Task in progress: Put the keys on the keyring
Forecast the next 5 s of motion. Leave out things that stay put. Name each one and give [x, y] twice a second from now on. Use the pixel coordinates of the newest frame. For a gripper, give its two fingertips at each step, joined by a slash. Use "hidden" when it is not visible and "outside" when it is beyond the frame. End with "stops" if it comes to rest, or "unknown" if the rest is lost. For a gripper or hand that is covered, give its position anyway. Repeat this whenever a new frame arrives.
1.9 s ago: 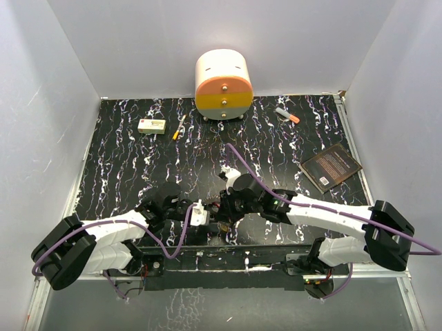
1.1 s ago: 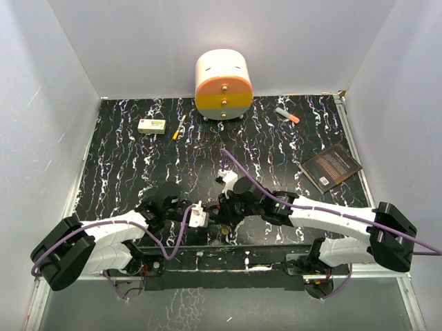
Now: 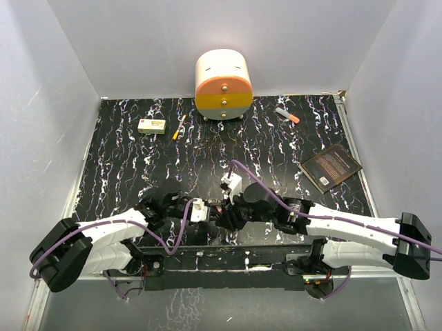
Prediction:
robot's left gripper: [220, 215]/[220, 219] [219, 211]/[219, 215] [217, 209]/[217, 213] [215, 209]/[215, 212] [214, 211]/[214, 214] [214, 211]/[214, 214] [214, 211]/[214, 213] [214, 211]/[214, 213] [214, 207]/[214, 209] [215, 202]/[215, 205] [215, 203]/[215, 205]
robot's right gripper: [215, 222]/[218, 219] [229, 204]/[234, 201] [250, 211]/[257, 210] [269, 210]/[278, 210] [273, 213]/[280, 213] [271, 213]/[278, 213] [274, 213]/[276, 213] [268, 206]/[269, 206] [249, 211]/[250, 211] [225, 221]/[226, 221] [216, 211]/[217, 211]

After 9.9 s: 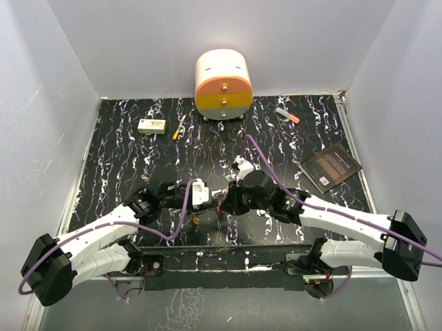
large keyring with tagged keys: [212, 205] [213, 205] [214, 208] [215, 209] [219, 211] [220, 212] [219, 214] [220, 203] stops
robot's left gripper: [218, 203]/[218, 205] [219, 201]/[220, 203] [222, 199]/[222, 201] [223, 198]/[224, 200] [222, 194]/[222, 196] [223, 195]/[223, 196] [224, 195]/[224, 196] [225, 184]/[225, 186] [228, 174]/[228, 177] stops
robot's right gripper: [220, 207]/[222, 206] [222, 208]/[223, 208] [222, 209]/[223, 208] [222, 209]/[223, 208] [223, 208]/[226, 207] [231, 202]/[235, 198] [227, 206]/[231, 200] [227, 197]/[229, 189] [232, 180]/[236, 171] [229, 173]/[233, 165] [230, 175]/[233, 168]

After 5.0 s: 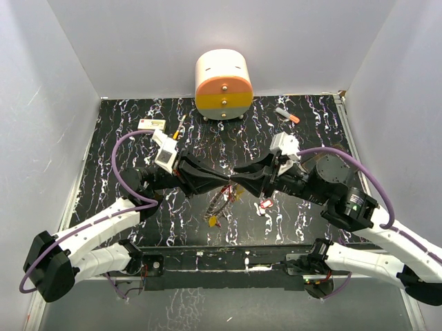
robot's right gripper: [230, 176]/[233, 168] [230, 182]/[233, 174] [228, 184]/[231, 176] [227, 185]/[230, 176] [225, 187]/[229, 175] [226, 185]/[231, 174] [233, 185]/[239, 171] [227, 188]/[232, 174] [228, 185]/[234, 170] [225, 184]/[231, 168] [224, 185]/[228, 171]

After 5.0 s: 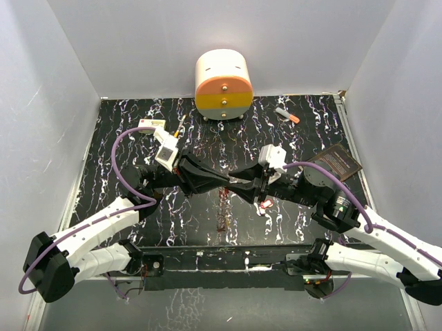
large keyring with tagged keys: [223, 208] [224, 208] [223, 208] [220, 206] [221, 207] [231, 205] [238, 197] [238, 191] [234, 189] stops
robot's right gripper: [224, 184]/[228, 173] [225, 184]/[227, 176] [225, 184]/[228, 176] [224, 183]/[225, 181] [230, 183]/[231, 181] [234, 186]/[235, 186] [239, 185]/[241, 185] [242, 174]/[244, 175] [237, 176]/[238, 177] [235, 172]/[236, 173] [233, 173]/[234, 174]

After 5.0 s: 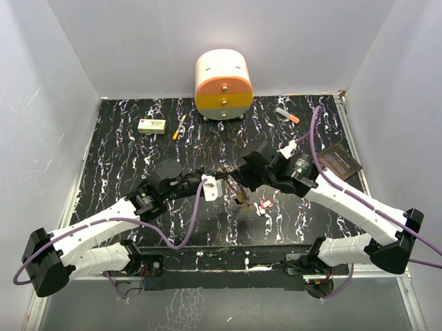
large keyring with tagged keys: [235, 187] [234, 192] [234, 194] [234, 191] [233, 190] [230, 193] [232, 189] [233, 190] [229, 198] [233, 197] [227, 199]
robot's left gripper: [230, 174]/[230, 176] [227, 176]/[227, 178] [225, 176]/[226, 180] [224, 173]/[225, 179] [227, 170]/[228, 174] [228, 171]/[230, 175] [229, 172]/[229, 174] [230, 175]/[230, 176] [228, 181]/[228, 182] stops
robot's right gripper: [233, 173]/[234, 175] [232, 175]/[233, 176] [231, 176]/[232, 178] [231, 173]/[232, 175] [231, 172]/[231, 174] [230, 172]/[231, 173] [230, 171]/[230, 173] [232, 171]/[233, 175] [247, 163]/[251, 173] [249, 175]/[259, 172] [239, 186]/[243, 181]

